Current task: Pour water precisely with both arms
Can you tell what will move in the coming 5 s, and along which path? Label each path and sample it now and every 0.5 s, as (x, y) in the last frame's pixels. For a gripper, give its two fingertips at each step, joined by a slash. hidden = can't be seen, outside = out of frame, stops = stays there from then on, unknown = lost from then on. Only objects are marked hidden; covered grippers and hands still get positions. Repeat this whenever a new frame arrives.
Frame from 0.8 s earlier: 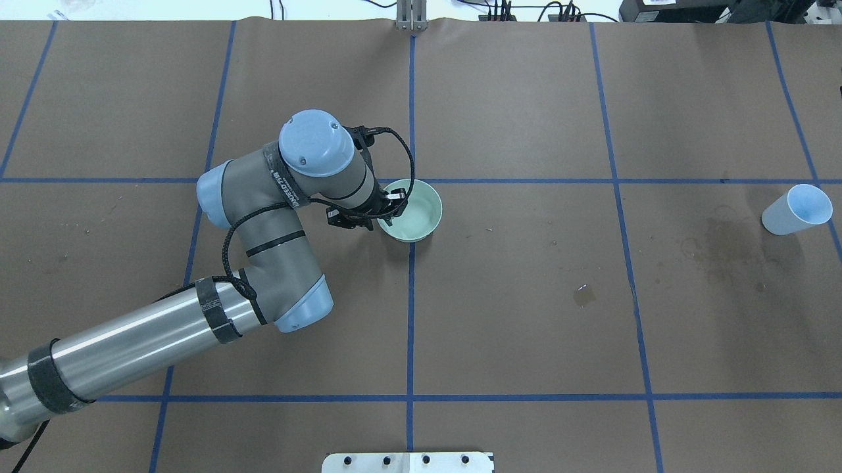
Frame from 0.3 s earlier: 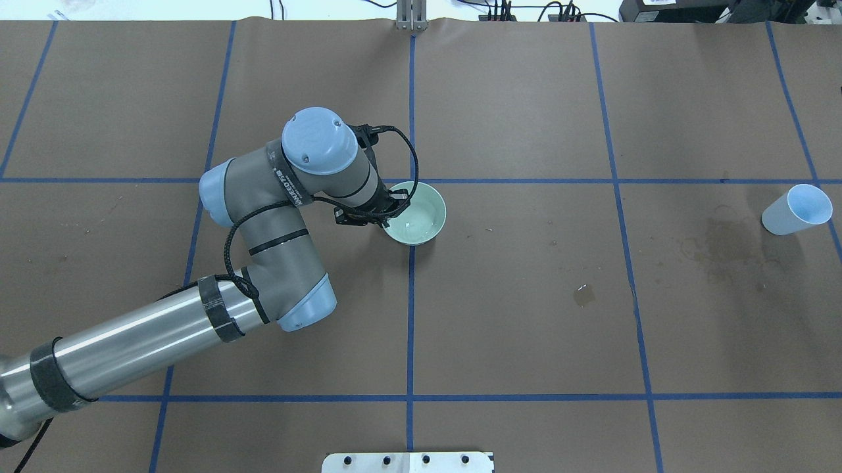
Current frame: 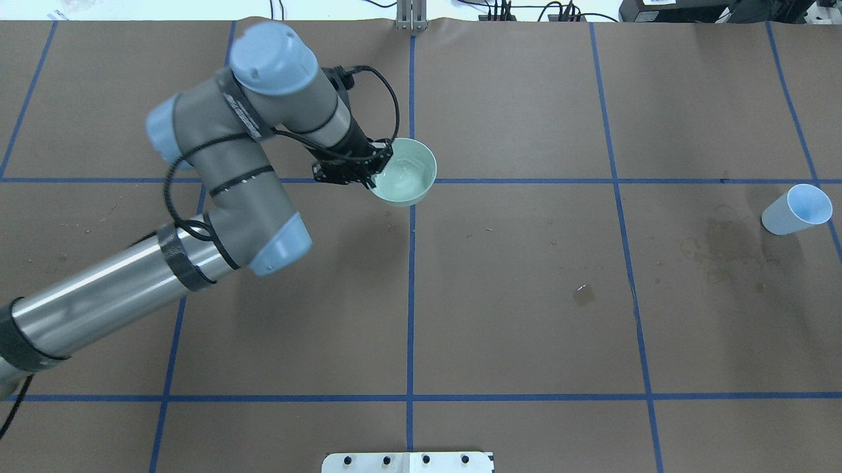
pale green bowl: (403, 172) (236, 184) (98, 236) (75, 253) (67, 262) stops
robot's left gripper: (367, 186)/(368, 186) (213, 184)/(215, 184) (67, 236)/(68, 236) (39, 257)/(41, 257) (32, 260)/(41, 261) outside/(34, 229) outside outside outside outside outside
robot's right gripper: (840, 97)/outside outside outside outside outside outside outside outside outside outside outside

